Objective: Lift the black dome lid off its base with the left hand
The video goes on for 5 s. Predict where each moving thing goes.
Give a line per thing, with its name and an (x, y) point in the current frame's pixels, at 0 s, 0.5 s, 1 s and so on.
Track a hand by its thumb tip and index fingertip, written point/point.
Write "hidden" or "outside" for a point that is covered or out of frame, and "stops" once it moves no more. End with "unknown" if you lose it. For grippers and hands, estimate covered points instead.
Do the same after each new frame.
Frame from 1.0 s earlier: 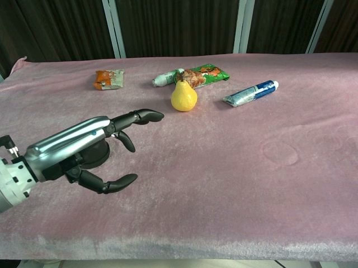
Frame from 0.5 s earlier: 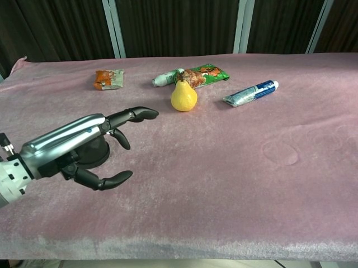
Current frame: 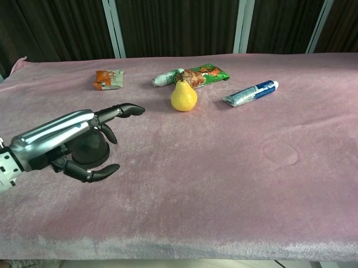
black dome lid: (88, 145) (88, 145) (88, 145) (88, 145) (89, 145) (93, 144) (93, 144) (85, 142) (64, 129) (40, 103) (63, 126)
black round base with dice: (91, 154) (91, 154) (91, 154) (91, 154) (91, 153) (95, 153) (96, 153) (89, 151) (70, 138) (47, 112) (71, 137)
left robot hand: (119, 166)/(144, 110) (74, 145)/(97, 95) (60, 150)/(81, 103) (70, 158)/(89, 114) (83, 159)/(99, 119) (97, 159)/(110, 123) (99, 159)/(109, 124) (90, 158)/(101, 123) (69, 145)/(82, 109) (48, 120)/(58, 82) (65, 142)/(85, 107)

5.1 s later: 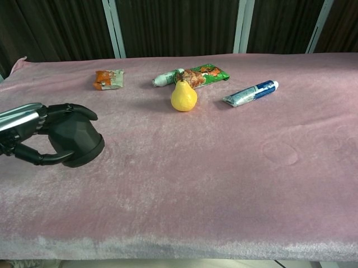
black dome lid: (74, 137) (36, 96) (57, 119) (70, 142) (68, 145) (62, 138) (39, 131) (22, 136) (25, 143) stops
black round base with dice: (82, 149) (39, 102) (63, 128) (75, 151) (73, 156) stops
left robot hand: (73, 152)/(97, 118) (43, 114)/(56, 76) (63, 135)/(74, 99) (75, 156)/(86, 120) (73, 161)/(82, 117) (65, 155)/(77, 112) (43, 147)/(55, 112) (24, 151)/(35, 112) (20, 154)/(30, 105) (6, 137)/(15, 83) outside

